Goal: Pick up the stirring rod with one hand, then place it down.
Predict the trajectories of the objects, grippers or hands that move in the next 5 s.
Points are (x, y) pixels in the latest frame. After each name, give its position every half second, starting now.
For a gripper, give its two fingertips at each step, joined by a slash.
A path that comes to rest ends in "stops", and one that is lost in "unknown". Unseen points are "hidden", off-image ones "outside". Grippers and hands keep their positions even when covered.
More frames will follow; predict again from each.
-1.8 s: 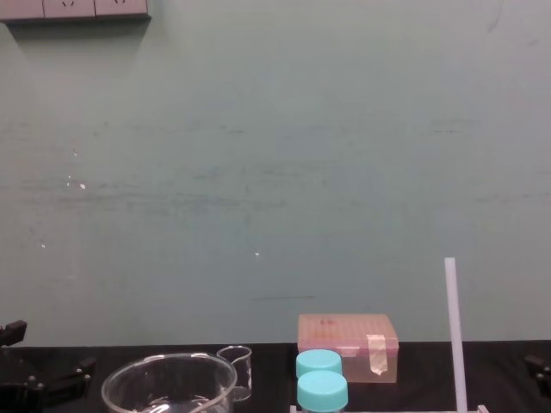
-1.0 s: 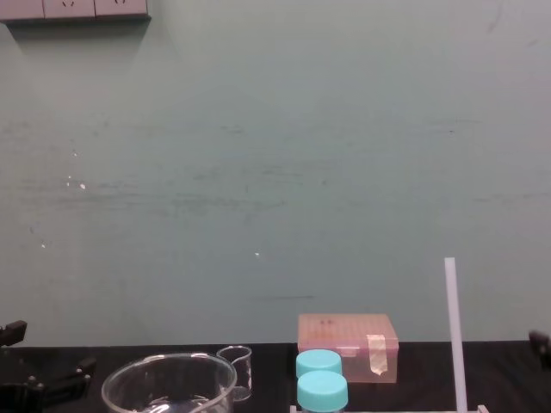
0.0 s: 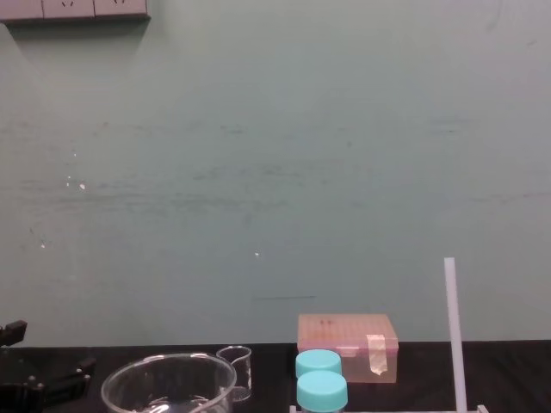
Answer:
white stirring rod: (459, 372) (459, 372) (459, 372) (459, 372) (459, 372) (459, 372) (459, 372) (461, 372) (463, 357) (456, 296) (437, 202)
right black gripper: outside (496, 320)/(505, 296) (471, 327)/(487, 308) (448, 338)/(470, 318) (439, 339)/(465, 317) (433, 333)/(460, 313) (435, 331)/(454, 316) (444, 328)/(452, 320) (451, 309)/(454, 305) (447, 243)/(450, 240) (434, 144)/(437, 145)

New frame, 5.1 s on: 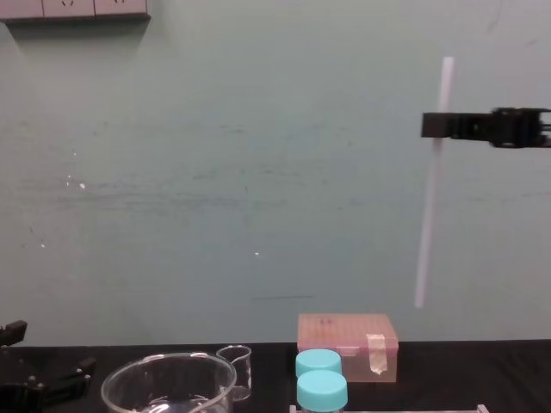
white stirring rod: (433, 183) (415, 198) (413, 188) (421, 172) (424, 168) (424, 168) (424, 168) (424, 168) (424, 168) (424, 168) (429, 162)
right black gripper: (431, 125)/(434, 126) (410, 146)/(413, 146) (408, 137)/(411, 136) (417, 119)/(420, 119) (420, 114)/(424, 115) (420, 114)/(424, 115) (420, 114)/(424, 115) (420, 114)/(424, 115) (420, 114)/(424, 115) (420, 114)/(424, 115) (426, 108)/(429, 109)

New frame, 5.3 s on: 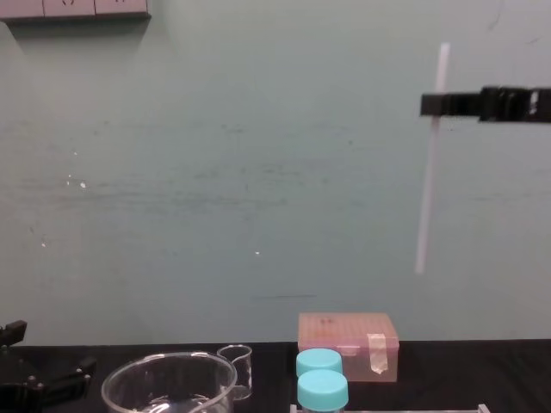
white stirring rod: (432, 159) (465, 196) (498, 234) (506, 269) (496, 303) (490, 328) (485, 354) (481, 367) (479, 371) (478, 375) (475, 383)
right black gripper: (430, 104)/(432, 106) (464, 132)/(464, 133) (498, 161)/(497, 160) (505, 198)/(503, 196) (493, 242)/(491, 238) (487, 272)/(485, 267) (480, 303)/(478, 296) (476, 317)/(474, 310) (474, 322)/(472, 315) (472, 327)/(470, 320) (470, 334)/(464, 314)

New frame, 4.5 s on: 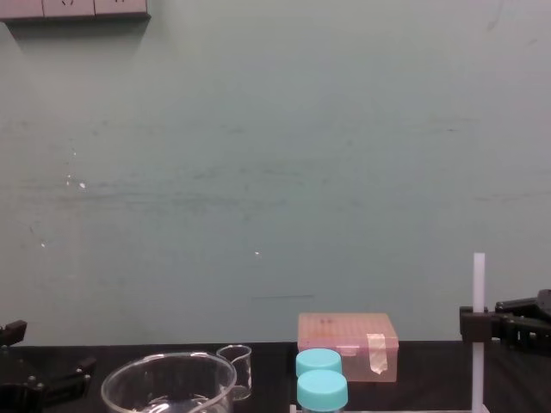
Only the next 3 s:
white stirring rod: (478, 375) (475, 383) (469, 387) (450, 381) (451, 377) (457, 373) (484, 374)
right black gripper: (472, 327)/(470, 320) (470, 334)/(464, 314) (471, 341)/(462, 308) (478, 234)/(462, 214) (472, 175)/(487, 158) (461, 135)/(517, 119) (464, 229)/(528, 209)

